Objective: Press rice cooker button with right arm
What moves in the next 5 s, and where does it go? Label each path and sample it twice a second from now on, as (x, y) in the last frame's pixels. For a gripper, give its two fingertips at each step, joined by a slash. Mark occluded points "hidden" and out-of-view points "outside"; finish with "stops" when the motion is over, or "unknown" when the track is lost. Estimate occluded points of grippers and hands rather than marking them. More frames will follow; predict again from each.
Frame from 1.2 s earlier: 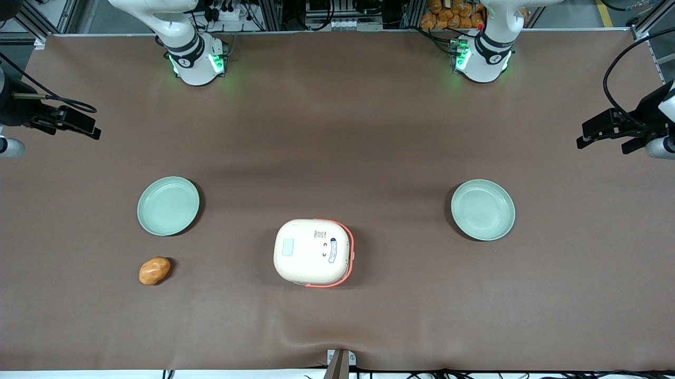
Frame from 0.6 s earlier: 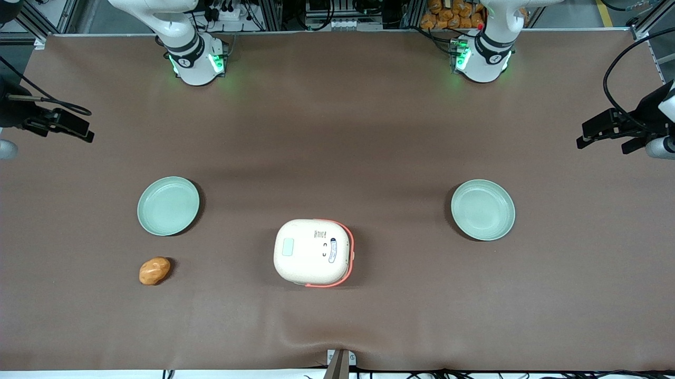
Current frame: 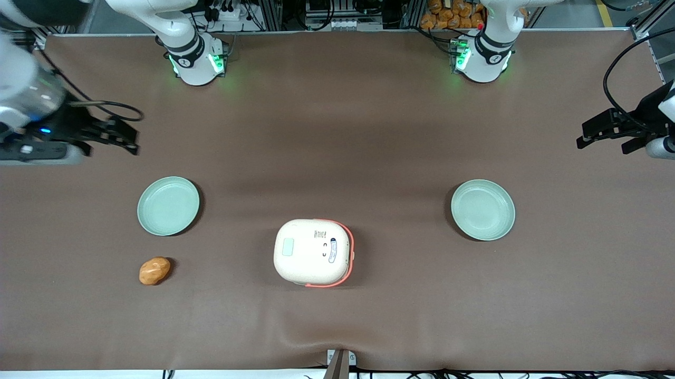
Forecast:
gripper: (92, 153)/(135, 151) (178, 194)/(218, 188) (260, 219)/(281, 216) (292, 242)/(292, 242) (284, 256)/(284, 256) (286, 256)/(286, 256) (288, 256)/(288, 256) (286, 254)/(290, 254) (243, 248)/(274, 244) (158, 196)/(196, 196) (62, 135)/(104, 135)

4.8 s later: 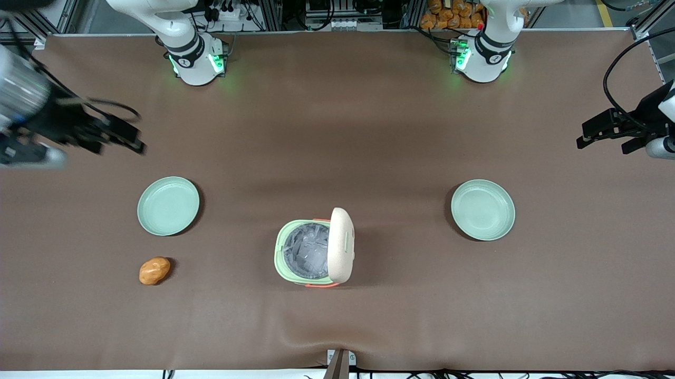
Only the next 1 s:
gripper: (102, 150)/(142, 150) (34, 133)/(77, 136) (19, 132)/(65, 135)

